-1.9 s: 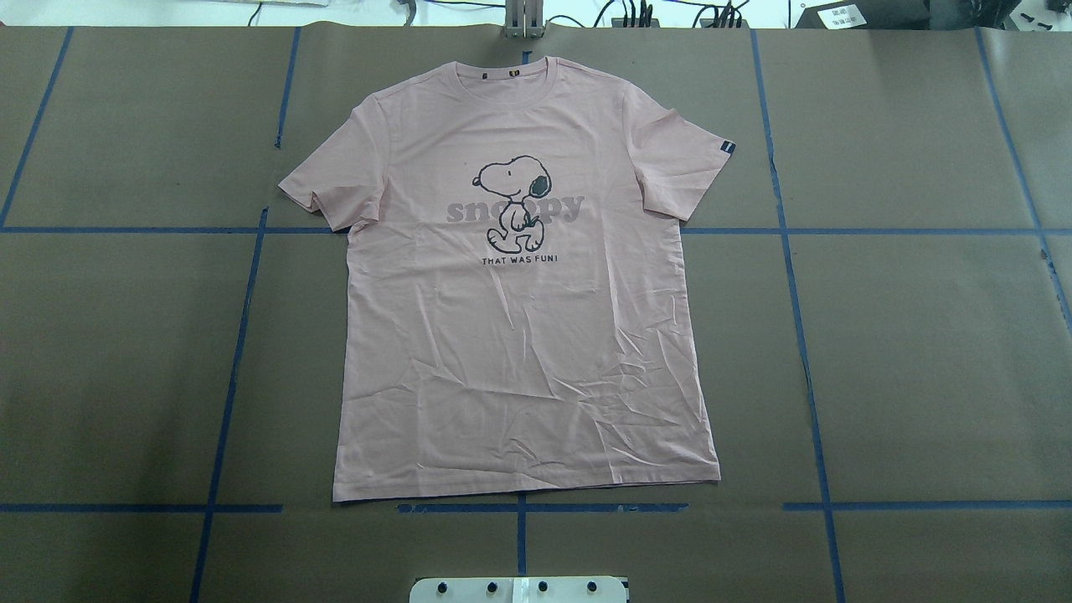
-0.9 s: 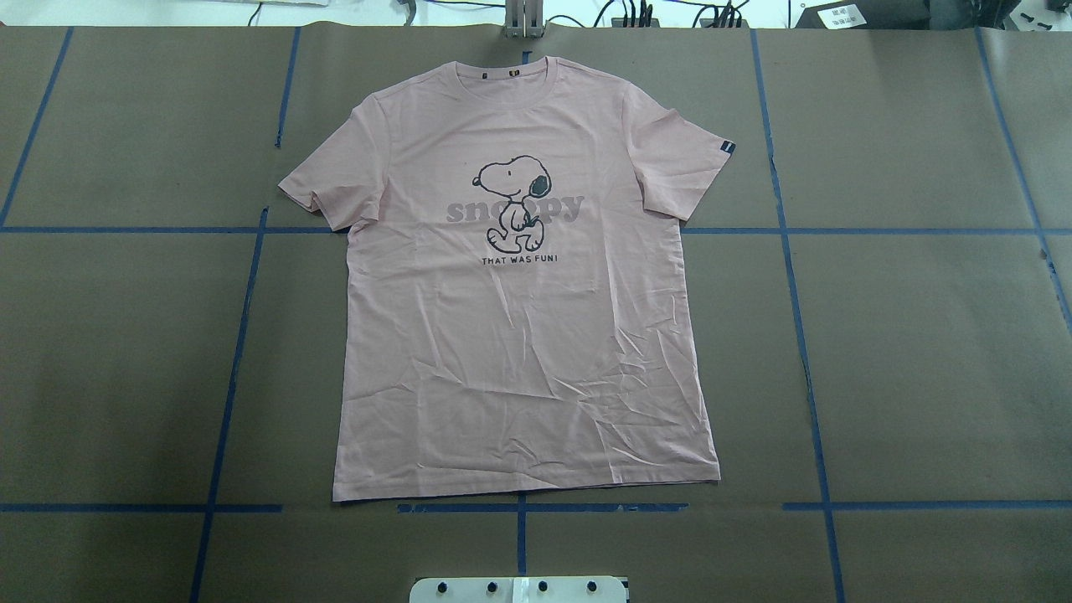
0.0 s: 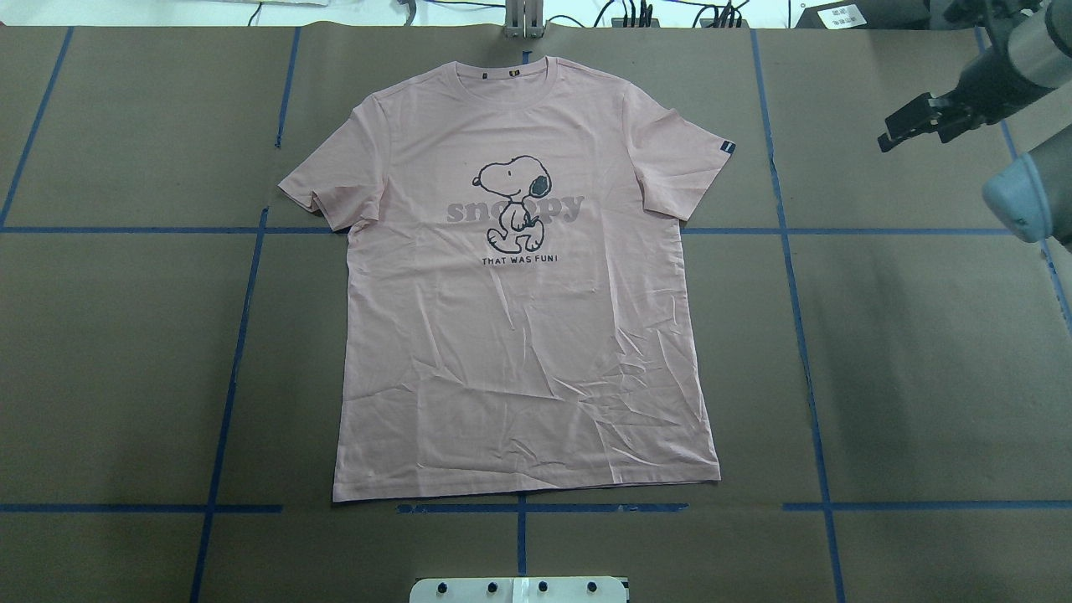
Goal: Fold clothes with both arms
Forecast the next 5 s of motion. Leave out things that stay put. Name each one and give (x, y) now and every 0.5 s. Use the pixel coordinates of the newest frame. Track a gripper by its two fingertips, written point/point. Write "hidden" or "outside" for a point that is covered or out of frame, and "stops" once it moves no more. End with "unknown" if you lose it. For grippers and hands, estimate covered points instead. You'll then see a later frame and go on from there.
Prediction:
robot's left gripper: outside (2, 82)/(51, 108) (32, 72)/(86, 93) (54, 69)/(111, 89) (67, 71)/(124, 90) (67, 71)/(125, 90) (68, 71)/(125, 90) (68, 71)/(125, 89) (68, 71)/(125, 90) (66, 73)/(124, 91) (84, 82)/(141, 98)
robot's right gripper: (881, 146)/(937, 137) (806, 126)/(858, 117) (731, 120)/(783, 115) (710, 139)/(760, 133) (708, 145)/(758, 139) (706, 148)/(751, 142) (720, 147)/(731, 145) (710, 134)/(711, 134) (658, 119)/(659, 119) (564, 109)/(565, 109) (529, 120)/(554, 116)

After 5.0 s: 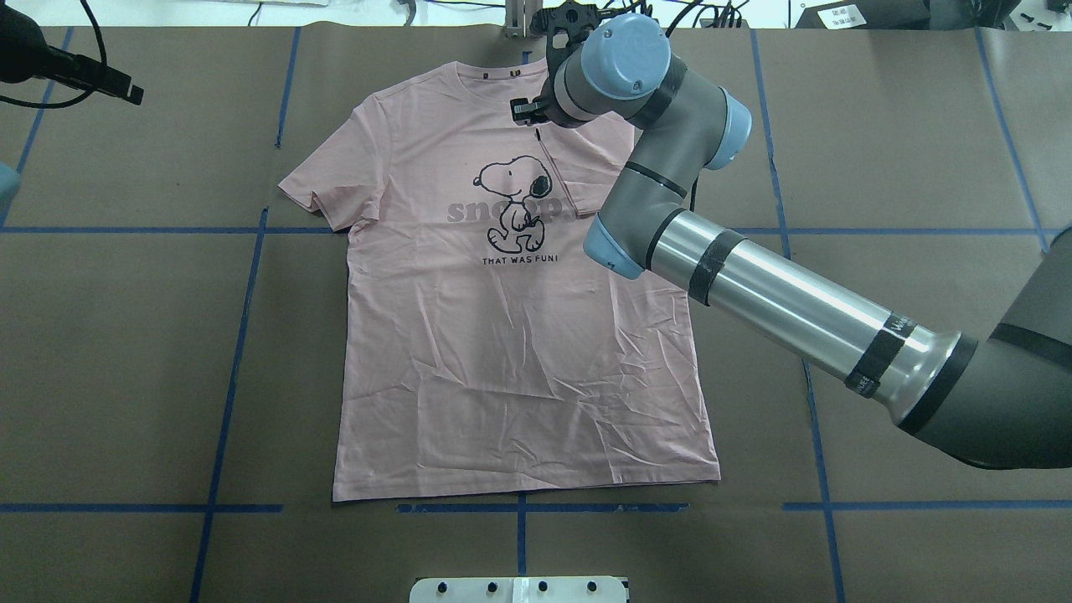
robot's left gripper: (84, 82)/(141, 97) (142, 98)/(199, 105) (235, 151)/(293, 149) (263, 183)/(315, 178) (273, 188)/(316, 184) (298, 186)/(300, 185) (332, 161)/(333, 160) (415, 137)/(416, 137) (445, 145)/(448, 144) (437, 154)/(477, 142) (397, 193)/(454, 177)
robot's right gripper: (529, 120)/(554, 116) (521, 123)/(577, 120) (620, 111)/(679, 113) (694, 111)/(752, 110) (696, 113)/(753, 112) (693, 119)/(750, 117) (696, 123)/(753, 121) (704, 127)/(761, 126) (709, 133)/(766, 131) (708, 146)/(765, 145) (717, 235)/(775, 241)

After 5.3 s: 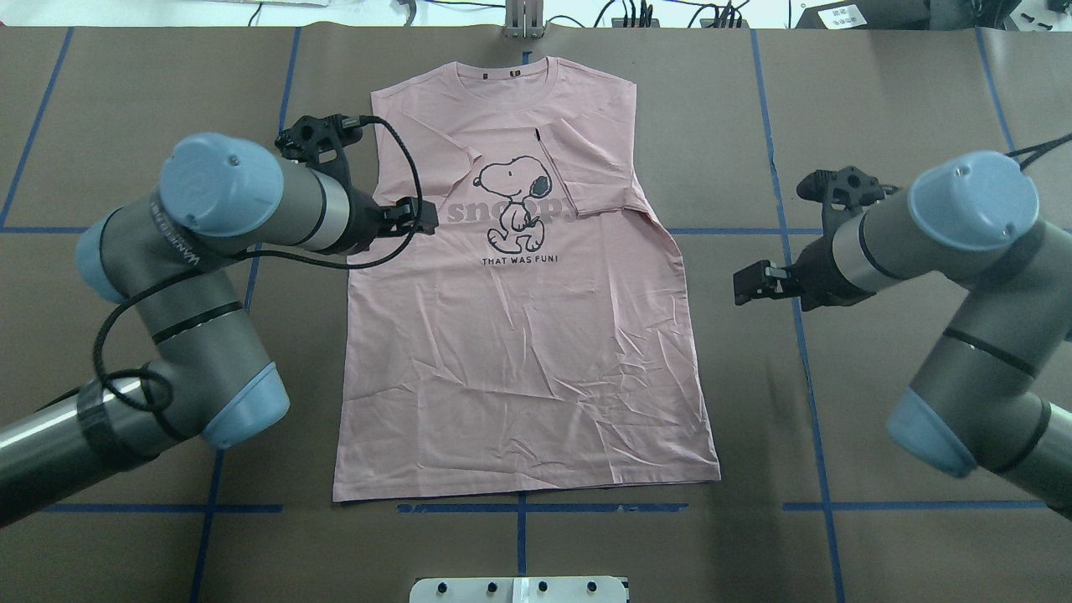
robot's left gripper: (371, 242)/(430, 227) (337, 299)/(401, 287) (336, 302)/(400, 291) (336, 302)/(399, 291) (335, 303)/(398, 292) (335, 304)/(398, 293) (338, 315)/(401, 303) (349, 421)/(413, 402) (329, 466)/(395, 446) (316, 479)/(383, 460) (305, 486)/(372, 468)
robot's right gripper: (735, 299)/(796, 304) (702, 408)/(766, 412) (693, 457)/(757, 458) (688, 471)/(751, 471) (688, 472)/(741, 472) (705, 472)/(716, 472) (709, 469)/(711, 469) (705, 465)/(707, 465) (705, 458)/(706, 458) stops

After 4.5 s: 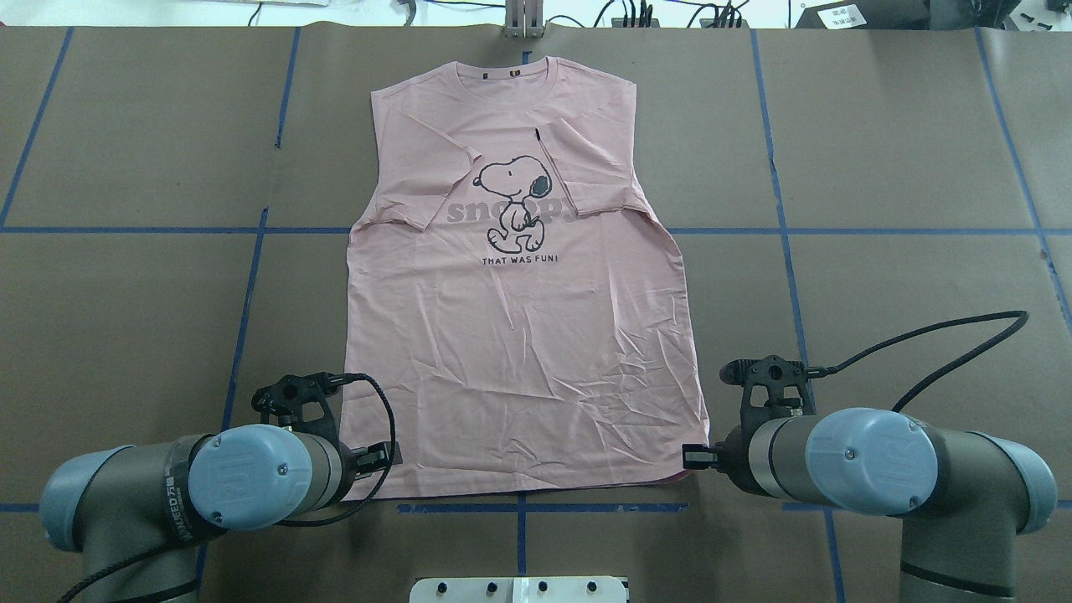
pink Snoopy T-shirt: (521, 286) (521, 286) (521, 286) (521, 286) (521, 287) (525, 298) (541, 354) (541, 342) (540, 323) (537, 283) (534, 263)
robot's left gripper: (318, 478)/(384, 459) (305, 485)/(371, 467) (314, 492)/(372, 476) (343, 486)/(355, 483) (354, 485)/(356, 485) (357, 487)/(358, 487) (337, 530)/(339, 530) (341, 548)/(342, 548) (348, 438)/(350, 438) (359, 318)/(361, 317) (353, 211)/(354, 211)
robot's right gripper: (704, 456)/(706, 456) (704, 455)/(706, 455) (706, 454)/(707, 454) (706, 454)/(707, 454) (711, 447)/(713, 447) (735, 461)/(736, 461) (768, 555)/(769, 555) (755, 545)/(756, 545) (707, 395)/(708, 395) (711, 266)/(712, 266) (703, 208)/(704, 208)

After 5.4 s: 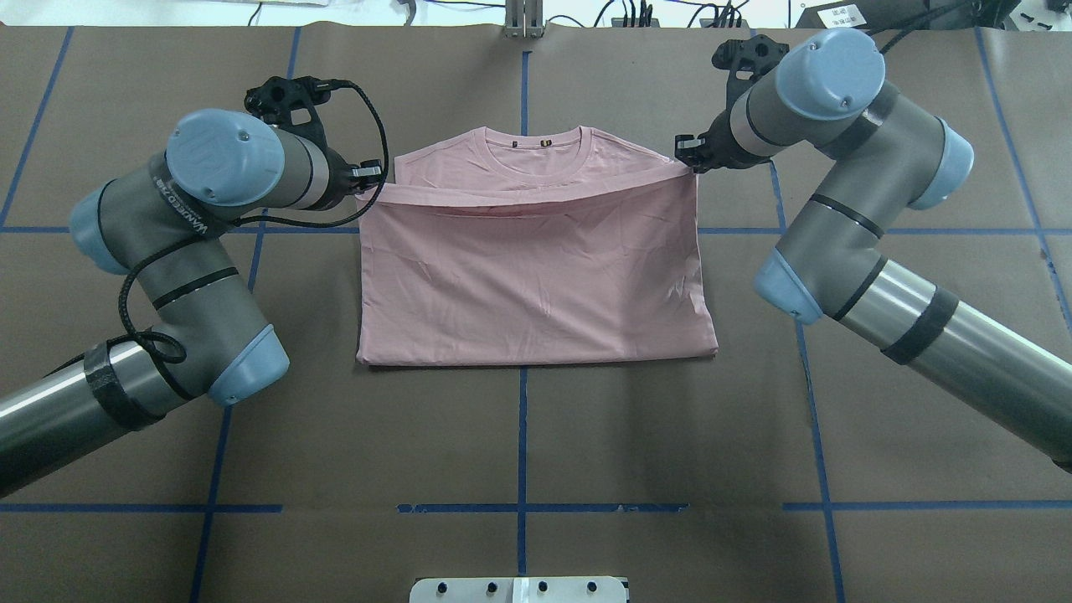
robot's left gripper: (359, 186)/(360, 186) (359, 171)/(361, 170) (361, 167)/(362, 166) (364, 158)/(365, 158) (375, 151)/(376, 151) (360, 153)/(392, 147) (349, 151)/(406, 139) stops
robot's right gripper: (696, 167)/(698, 168) (688, 132)/(689, 132) (694, 122)/(695, 122) (694, 121)/(695, 121) (685, 120)/(689, 120) (666, 122)/(710, 127) (680, 180)/(737, 189) (674, 264)/(733, 274) (671, 303)/(729, 310) (675, 308)/(728, 314) (696, 313)/(706, 314)

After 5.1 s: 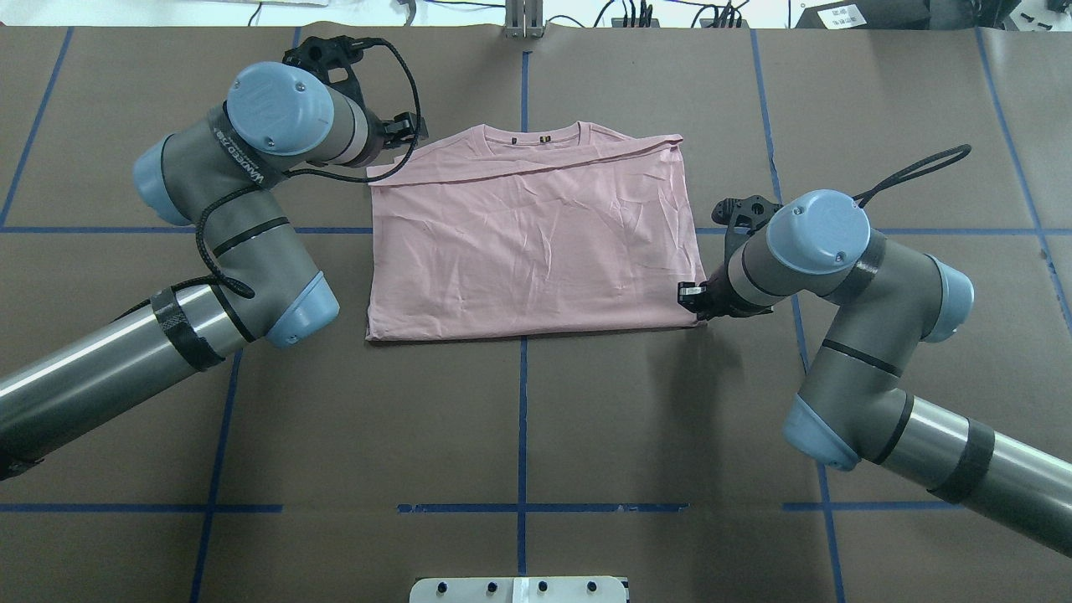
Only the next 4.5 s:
pink Snoopy T-shirt: (536, 235) (578, 276) (626, 348) (641, 379) stops
robot's left gripper: (356, 153)/(414, 138) (356, 153)/(414, 138) (354, 162)/(412, 146) (364, 180)/(422, 164) (404, 288)/(463, 266) (417, 366)/(473, 337) (417, 374)/(468, 347) (422, 383)/(469, 358) (435, 391)/(464, 376) (447, 388)/(451, 386)
robot's right gripper: (702, 314)/(703, 314) (738, 369)/(739, 369) (764, 519)/(765, 519) (735, 589)/(764, 587) (695, 519)/(763, 519) (687, 437)/(754, 443) (687, 417)/(753, 425) stops

